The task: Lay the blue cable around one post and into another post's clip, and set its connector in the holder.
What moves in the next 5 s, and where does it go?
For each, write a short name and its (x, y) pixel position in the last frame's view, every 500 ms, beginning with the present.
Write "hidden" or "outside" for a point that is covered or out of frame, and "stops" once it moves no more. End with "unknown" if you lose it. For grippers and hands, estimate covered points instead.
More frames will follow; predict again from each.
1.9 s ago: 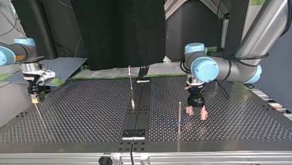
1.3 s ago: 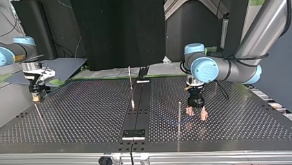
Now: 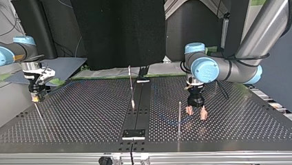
robot's left gripper: (196, 111) (193, 112) (188, 106) (193, 100) (197, 94) (196, 97) (199, 99) stops

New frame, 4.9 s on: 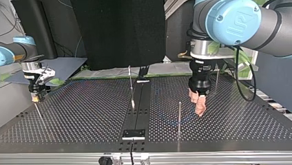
robot's left gripper: (197, 99) (197, 99) (197, 99) (196, 96) (179, 86) (162, 72) (160, 61) (163, 54) (166, 47) (169, 38) (172, 32)

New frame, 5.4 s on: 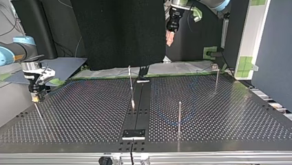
robot's left gripper: (170, 36) (171, 41) (172, 45) stops

